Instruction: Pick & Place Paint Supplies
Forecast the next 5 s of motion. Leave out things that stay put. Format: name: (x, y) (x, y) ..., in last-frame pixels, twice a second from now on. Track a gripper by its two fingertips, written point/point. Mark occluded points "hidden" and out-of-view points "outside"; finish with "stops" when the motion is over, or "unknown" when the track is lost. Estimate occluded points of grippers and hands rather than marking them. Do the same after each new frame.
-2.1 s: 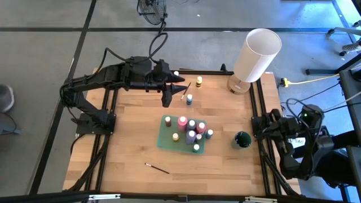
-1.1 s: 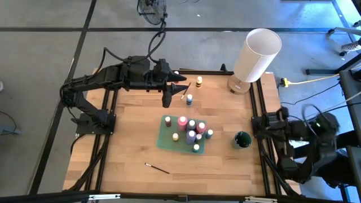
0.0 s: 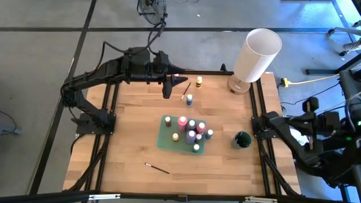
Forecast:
robot's left gripper: (185, 72)/(187, 78) (202, 65)/(205, 72) (216, 77)/(219, 82) (213, 82)/(217, 88) (213, 83)/(218, 89) (212, 86)/(217, 91) (207, 81)/(212, 84) (207, 83)/(212, 86) (212, 91)/(217, 96) (215, 97)/(218, 104) (215, 94)/(218, 100)
robot's right gripper: (283, 119)/(283, 118) (313, 119)/(312, 118) (340, 113)/(339, 112) (326, 114)/(325, 114) (311, 126)/(310, 126) (314, 137)/(313, 136) (310, 130)/(310, 130) (293, 134)/(292, 133) (270, 132)/(269, 131) (258, 130)/(257, 129) (255, 129)/(254, 128)

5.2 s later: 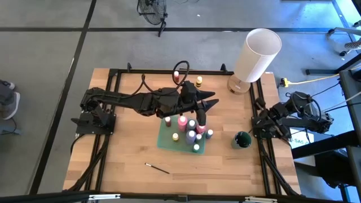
robot's left gripper: (215, 94)/(219, 100) (216, 98)/(218, 104) (216, 99)/(219, 106) (216, 101)/(218, 108) (215, 102)/(217, 109) (215, 102)/(217, 109) (215, 102)/(217, 109) (216, 105)/(218, 112) (215, 117)/(215, 124) (208, 122)/(207, 130) (202, 116)/(201, 124)
robot's right gripper: (253, 127)/(253, 126) (250, 130)/(249, 129) (244, 131)/(244, 130) (243, 131)/(242, 130) (240, 134)/(240, 133) (241, 137)/(241, 136) (241, 137)/(240, 135) (241, 136)/(240, 135) (258, 135)/(254, 132) (260, 142)/(250, 133) (253, 142)/(246, 132)

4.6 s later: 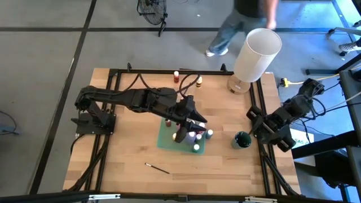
robot's left gripper: (207, 123)/(206, 130) (200, 114)/(199, 121) (185, 100)/(186, 107) (164, 94)/(165, 102) (152, 102)/(152, 110) (142, 107)/(142, 115) (138, 111)/(138, 119) (137, 107)/(138, 116) stops
robot's right gripper: (258, 144)/(249, 134) (252, 140)/(245, 130) (238, 135)/(236, 125) (222, 135)/(222, 125) (220, 132)/(222, 124) (215, 135)/(217, 126) (214, 132)/(216, 124) (213, 136)/(217, 127) (215, 139)/(219, 129) (215, 141)/(218, 128) (218, 140)/(219, 127)

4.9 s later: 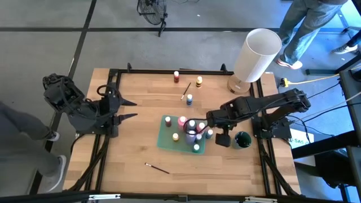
robot's right gripper: (217, 138)/(220, 125) (216, 137)/(217, 124) (212, 137)/(214, 124) (213, 138)/(214, 125) (211, 138)/(212, 125) (208, 138)/(209, 125) stops

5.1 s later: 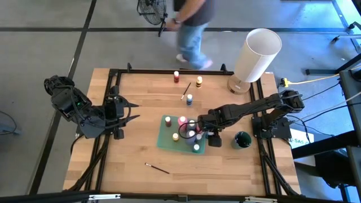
teal paint bottle with white cap: (209, 134) (209, 134) (209, 134) (209, 134) (209, 135) hidden (206, 142) (201, 142) stops
robot's right gripper: (209, 138)/(209, 128) (209, 137)/(209, 129) (209, 137)/(209, 130) (209, 136)/(209, 131) (212, 136)/(213, 132) (214, 141)/(215, 137) (208, 141)/(209, 136) (203, 142)/(204, 137) (202, 142)/(203, 138) stops

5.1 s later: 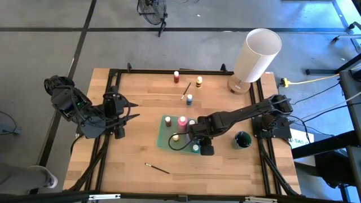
robot's right gripper: (200, 143)/(200, 138) (200, 144)/(199, 139) (200, 145)/(199, 139) (200, 146)/(200, 140) (205, 147)/(205, 141) (213, 145)/(214, 139) (213, 146)/(214, 140) (212, 145)/(213, 139) stops

